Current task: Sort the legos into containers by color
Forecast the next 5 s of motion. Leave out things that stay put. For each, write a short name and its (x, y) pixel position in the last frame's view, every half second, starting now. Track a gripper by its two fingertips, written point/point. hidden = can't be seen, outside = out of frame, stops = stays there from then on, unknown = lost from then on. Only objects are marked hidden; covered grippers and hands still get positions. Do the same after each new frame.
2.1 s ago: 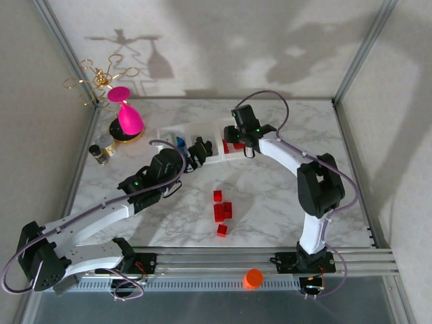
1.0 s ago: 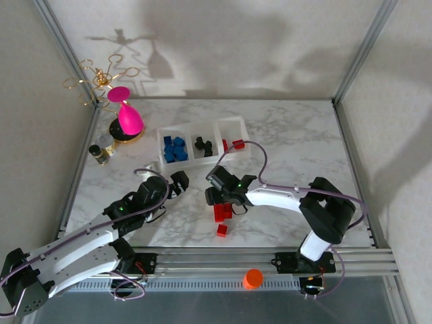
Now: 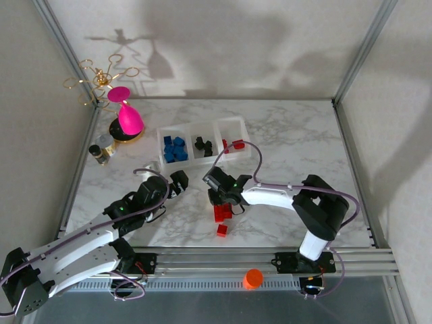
robot's left gripper: (161, 183)/(181, 173) (171, 171)/(192, 162) (180, 163)/(201, 155) (181, 163)/(202, 154) (180, 161)/(201, 152) (172, 168)/(192, 159) (164, 180)/(183, 170) (162, 182)/(181, 171) (162, 183)/(182, 172) (163, 183)/(182, 173) (166, 177)/(186, 167)
robot's right gripper: (214, 196)/(221, 194) (231, 158)/(237, 158) (233, 140)/(240, 140) (231, 141)/(241, 141) (229, 133)/(240, 133) (228, 161)/(241, 160) (222, 197)/(236, 195) (223, 206)/(237, 203) (225, 209)/(239, 207) (232, 210)/(240, 209) (234, 185)/(241, 185)

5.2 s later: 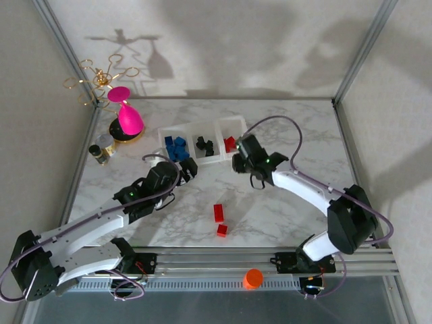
long red lego brick: (219, 213) (219, 213) (219, 213) (219, 213) (219, 213) (219, 213) (219, 213) (221, 195) hidden hidden hidden
robot's left gripper: (170, 171)/(190, 161) (178, 162)/(198, 153) (177, 160)/(197, 150) (176, 158)/(196, 148) (166, 175)/(186, 165) (159, 182)/(178, 171) (159, 183)/(178, 172) (160, 181)/(179, 170) (168, 170)/(189, 160) (176, 158)/(197, 148) (175, 157)/(196, 147)
robot's right gripper: (237, 161)/(245, 161) (236, 140)/(243, 140) (231, 136)/(241, 136) (230, 136)/(242, 136) (218, 182)/(232, 179) (207, 208)/(222, 204) (213, 211)/(222, 208) (217, 203)/(223, 201) (230, 154)/(237, 154) (234, 134)/(240, 134) (228, 133)/(239, 132)

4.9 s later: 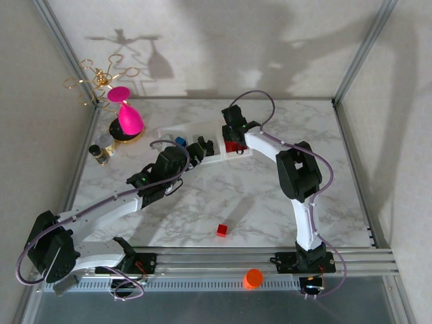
small red lego brick: (222, 230) (222, 230) (222, 230) (222, 230) (222, 231) (223, 232) hidden hidden hidden (236, 142) (236, 142)
robot's left gripper: (175, 157)/(196, 147) (174, 156)/(194, 145) (165, 171)/(185, 161) (156, 184)/(176, 174) (155, 186)/(175, 177) (154, 187)/(174, 177) (156, 187)/(175, 177) (167, 170)/(187, 160) (172, 162)/(192, 153) (167, 159)/(187, 149) (116, 163)/(139, 149)
robot's right gripper: (229, 133)/(237, 132) (229, 129)/(241, 128) (226, 159)/(240, 157) (213, 209)/(231, 204) (212, 229)/(230, 225) (220, 229)/(228, 228) (221, 202)/(229, 201) (239, 139)/(247, 139) (229, 132)/(241, 132) (231, 114)/(248, 114) (281, 138)/(304, 145)

